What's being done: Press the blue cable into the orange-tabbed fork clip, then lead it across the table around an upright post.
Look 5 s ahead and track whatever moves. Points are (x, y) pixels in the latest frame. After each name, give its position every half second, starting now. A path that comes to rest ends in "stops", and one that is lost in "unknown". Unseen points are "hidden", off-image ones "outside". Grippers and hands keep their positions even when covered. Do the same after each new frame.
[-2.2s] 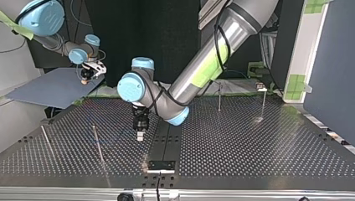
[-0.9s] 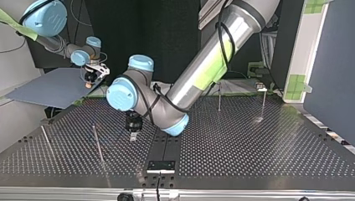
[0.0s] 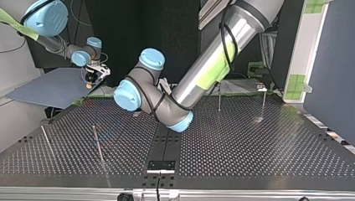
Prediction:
robot's left gripper: (135, 111) (132, 112) (123, 126) (118, 129) (104, 120) (100, 118) (108, 119) (118, 121) (118, 120) (120, 118) (123, 121)

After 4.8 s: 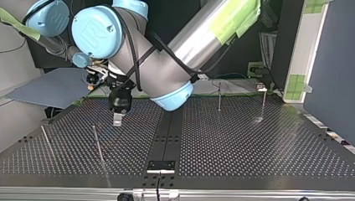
blue cable: (136, 109) (137, 107) (138, 106) (139, 105) (140, 104) (141, 103) (142, 102) stops
robot's left gripper: (119, 119) (127, 123) (132, 119) (143, 113) (148, 106) (157, 97) (177, 85) (182, 76) (187, 69) (190, 61) (198, 52)

